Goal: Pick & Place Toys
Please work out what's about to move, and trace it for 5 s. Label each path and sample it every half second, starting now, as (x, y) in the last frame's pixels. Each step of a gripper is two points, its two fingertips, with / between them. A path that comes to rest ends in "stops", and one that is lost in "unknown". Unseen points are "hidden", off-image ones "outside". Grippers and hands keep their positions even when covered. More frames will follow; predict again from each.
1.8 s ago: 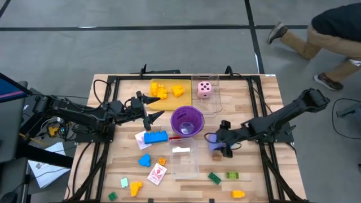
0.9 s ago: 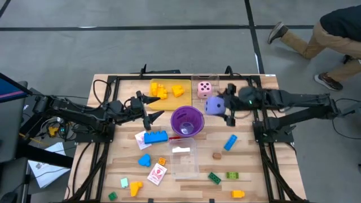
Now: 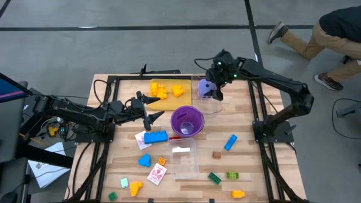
purple die: (206, 89) (206, 91) (206, 99) (207, 103) (206, 103) (201, 104) stops
robot's right gripper: (204, 95)/(203, 83) (204, 98)/(204, 87) (204, 104)/(204, 93) (204, 107)/(205, 96) (204, 107)/(205, 96) (204, 103)/(204, 91) (214, 105)/(215, 94) (222, 123)/(225, 109) (222, 135)/(228, 118) (230, 133)/(238, 117) (230, 133)/(238, 117)

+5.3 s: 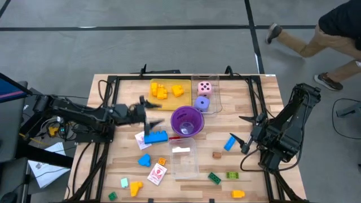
robot's left gripper: (163, 107)/(165, 120) (159, 113)/(162, 128) (157, 123)/(159, 138) (156, 129)/(159, 142) (153, 129)/(156, 143) (153, 131)/(156, 144) (151, 131)/(154, 140) (153, 133)/(154, 138) (153, 134)/(153, 134) (153, 130)/(153, 130) (152, 125)/(154, 131)

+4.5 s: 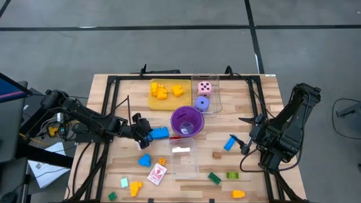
large blue four-stud block: (157, 134) (158, 133) (159, 132) (159, 132) (159, 132) (159, 132) (155, 120) (159, 92) (173, 88) (175, 96) (176, 98)
robot's left gripper: (153, 130)/(153, 130) (152, 125)/(154, 131) (152, 124)/(156, 137) (151, 127)/(154, 140) (151, 128)/(154, 139) (151, 129)/(153, 137) (147, 120)/(150, 128) (151, 90)/(155, 99) (166, 85)/(167, 94) (168, 92)/(169, 100) (170, 95)/(170, 103)

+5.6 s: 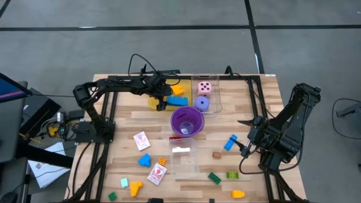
robot's left gripper: (170, 95)/(170, 104) (170, 94)/(171, 104) (166, 83)/(167, 94) (158, 87)/(158, 99) (158, 93)/(157, 106) (147, 112)/(146, 123) (134, 132)/(135, 142) (114, 153)/(122, 160) (111, 175)/(120, 184) (114, 190)/(122, 200) (109, 192)/(117, 200)
robot's right gripper: (230, 137)/(237, 121) (230, 138)/(237, 121) (230, 138)/(237, 122) (230, 138)/(238, 122) (230, 138)/(237, 122) (230, 138)/(237, 122) (230, 137)/(237, 121) (228, 125)/(238, 111) stops

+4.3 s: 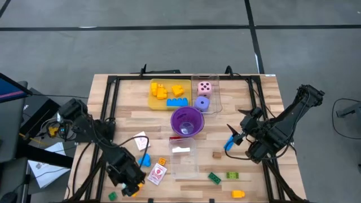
dark green square brick: (113, 196) (113, 196) (113, 196) (113, 196) (113, 197) (113, 197) (114, 198) (114, 197) (118, 195) (122, 193) (123, 192)
yellow sloped block: (135, 188) (135, 188) (135, 188) (135, 188) (135, 188) (135, 188) (135, 188) (136, 188) (138, 185) (140, 182) (141, 180)
robot's left gripper: (115, 187)/(123, 196) (110, 192)/(119, 200) (108, 194)/(115, 200) (109, 194)/(114, 200) (109, 194)/(114, 200) (111, 193)/(117, 199) (110, 193)/(115, 199) (108, 197)/(113, 202) (112, 198)/(118, 202) (121, 194)/(124, 198) (128, 179)/(132, 182)

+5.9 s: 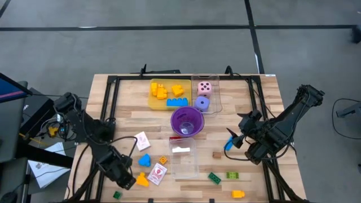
dark green square brick: (117, 195) (117, 195) (117, 195) (117, 194) (116, 194) hidden (161, 84) (165, 76) (165, 77) (161, 87) (156, 97)
robot's left gripper: (115, 181)/(123, 187) (112, 189)/(124, 197) (109, 191)/(121, 200) (112, 193)/(118, 197) (114, 184)/(118, 187) (136, 140)/(140, 143) (158, 97)/(161, 100) (166, 70)/(168, 74) (172, 79)/(173, 83) (162, 94)/(162, 98) (157, 98)/(158, 102)
robot's right gripper: (227, 128)/(237, 114) (227, 129)/(236, 115) (227, 129)/(236, 115) (227, 129)/(236, 115) (227, 129)/(236, 115) (227, 129)/(236, 115) (227, 129)/(236, 116) (222, 131)/(232, 119) (217, 130)/(227, 119) (217, 130)/(227, 118) (218, 132)/(227, 120)

